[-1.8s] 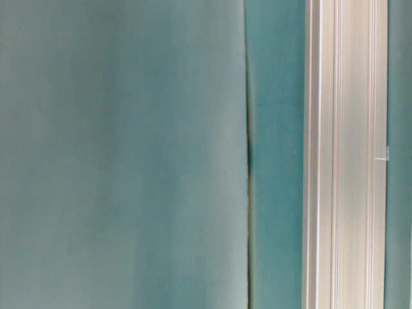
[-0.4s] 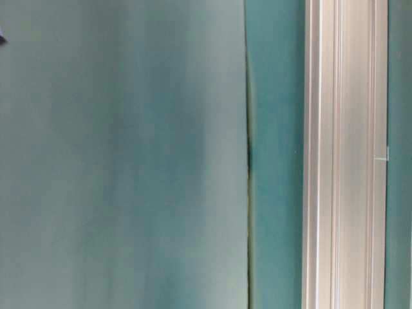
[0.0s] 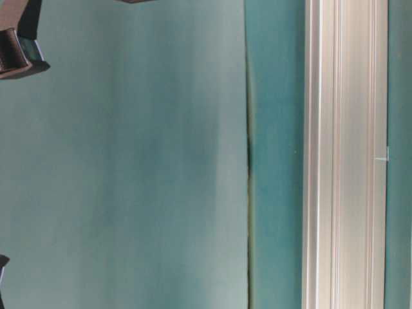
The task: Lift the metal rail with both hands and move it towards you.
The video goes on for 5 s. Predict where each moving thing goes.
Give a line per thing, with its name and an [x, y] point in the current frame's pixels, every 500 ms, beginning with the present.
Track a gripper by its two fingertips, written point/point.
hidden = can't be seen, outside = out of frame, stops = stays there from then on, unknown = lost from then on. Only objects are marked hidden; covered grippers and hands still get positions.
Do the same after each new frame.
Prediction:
silver metal rail: [345, 156] [345, 156] [345, 156] [345, 156] [345, 156] [345, 156] [346, 157] [315, 156] [272, 155] hidden hidden
left gripper: outside outside [248, 306]/[245, 308] [295, 306]/[291, 308] [330, 301]/[329, 308] [343, 301]/[343, 308] [345, 305]/[345, 308] [309, 307]/[309, 308] [259, 308]/[259, 308] outside outside
right gripper: outside outside [242, 3]/[241, 0] [298, 3]/[297, 0] [332, 7]/[332, 0] [344, 6]/[344, 0] [347, 4]/[347, 0] [317, 2]/[317, 0] [276, 1]/[276, 0] outside outside

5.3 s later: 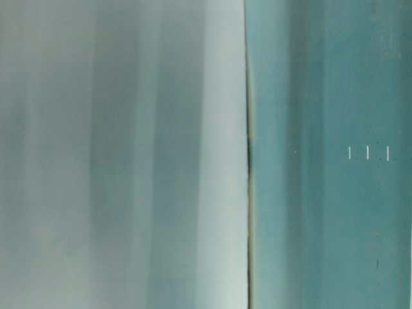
silver metal rail: hidden hidden [152, 151] [286, 154] [338, 158] [354, 156] [360, 153] [363, 155] [365, 155] stops
left gripper: outside outside outside [291, 307]/[291, 308] outside outside [355, 308]/[355, 308] stops
right gripper: outside outside outside outside [326, 1]/[326, 0] [343, 1]/[343, 0] [351, 1]/[351, 0] [354, 1]/[354, 0] [357, 1]/[357, 0] stops

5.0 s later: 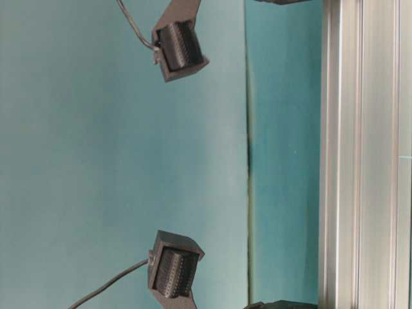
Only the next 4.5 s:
left gripper: [358, 308]/[358, 308] [351, 305]/[351, 308] [332, 307]/[332, 308] outside outside outside outside outside outside outside
right gripper: [359, 1]/[359, 0] [353, 3]/[353, 0] [350, 2]/[350, 0] [299, 15]/[307, 6] [202, 27]/[216, 13] [156, 21]/[162, 12] outside outside outside outside

